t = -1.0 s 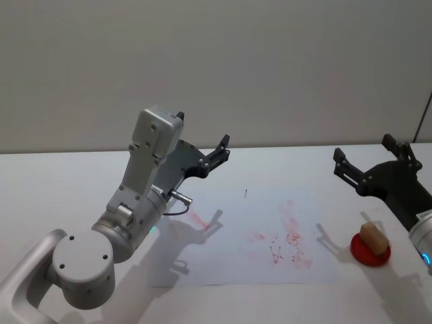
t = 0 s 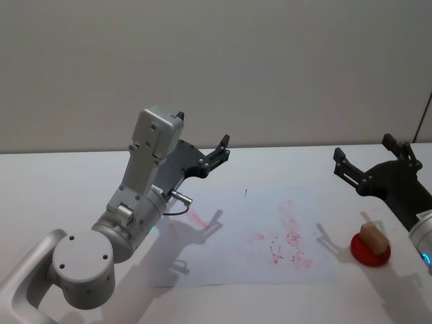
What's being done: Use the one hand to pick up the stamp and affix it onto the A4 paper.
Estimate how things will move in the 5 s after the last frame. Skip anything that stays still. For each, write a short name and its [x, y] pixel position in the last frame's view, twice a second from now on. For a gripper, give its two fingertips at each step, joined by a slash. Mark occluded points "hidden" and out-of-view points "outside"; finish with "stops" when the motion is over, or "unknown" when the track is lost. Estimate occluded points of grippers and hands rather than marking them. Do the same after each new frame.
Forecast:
wooden stamp block: [374, 238] [374, 238] [374, 238] [374, 238] [374, 238] [374, 238] [374, 238] [366, 237] [339, 229] [311, 221] [291, 226]
robot's right gripper: [337, 155]/[383, 141] [370, 163]/[417, 151] [397, 198]/outside [389, 234]/outside [377, 247]/[419, 229] [361, 250]/[399, 231] [362, 246]/[385, 235] [369, 244]/[377, 239] [351, 225]/[360, 220] [306, 211]/[315, 205] [290, 234]/[298, 227]

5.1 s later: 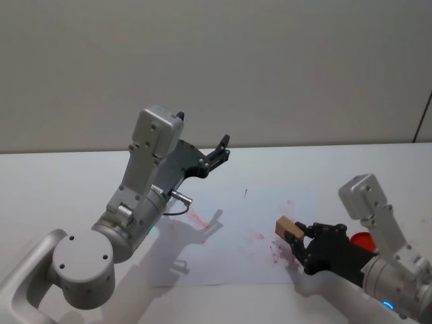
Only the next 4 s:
wooden stamp block: [290, 231] [285, 245] [286, 244] [310, 202] [364, 208] [382, 223] [376, 232] [374, 241] [373, 241]
robot's right gripper: [288, 239]/[295, 232] [284, 253]/[291, 246] [285, 251]/[292, 245] [305, 200]/[314, 196] [366, 216]/[375, 212] [381, 229]/[390, 225] [373, 235]/[382, 231] [365, 242]/[385, 231] [357, 248]/[392, 228]

